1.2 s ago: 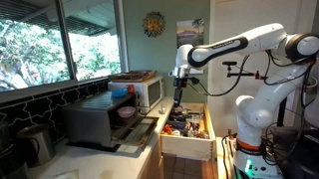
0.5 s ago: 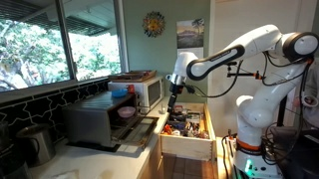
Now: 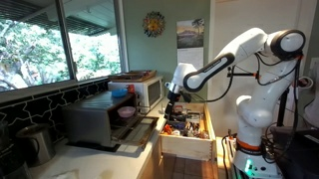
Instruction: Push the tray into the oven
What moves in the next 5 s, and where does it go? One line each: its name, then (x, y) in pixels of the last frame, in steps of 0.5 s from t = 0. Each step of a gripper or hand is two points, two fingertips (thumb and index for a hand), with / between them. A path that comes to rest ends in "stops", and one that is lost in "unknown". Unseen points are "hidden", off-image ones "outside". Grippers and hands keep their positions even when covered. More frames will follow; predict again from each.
metal oven tray: (125, 121) (125, 121) (125, 121) (125, 121) (122, 121) (119, 120) (116, 120) (112, 120) (109, 119) stops
human hand: (301, 81)/(297, 84) (298, 86)/(295, 91) (300, 90)/(296, 95) (301, 93)/(297, 98) (300, 94)/(297, 99) (300, 95)/(297, 101) (303, 89)/(300, 95) (308, 82)/(304, 87) (313, 74)/(309, 79) (304, 63)/(301, 67) (299, 52)/(297, 56)
gripper: (168, 113)/(166, 118) (163, 113)/(160, 118) (159, 116)/(156, 121) (154, 117)/(150, 123) (147, 117)/(143, 123) (141, 115)/(136, 121) (138, 115)/(133, 121) (134, 114)/(129, 120) (127, 114)/(122, 120) (131, 113)/(126, 119) (147, 106)/(143, 110)

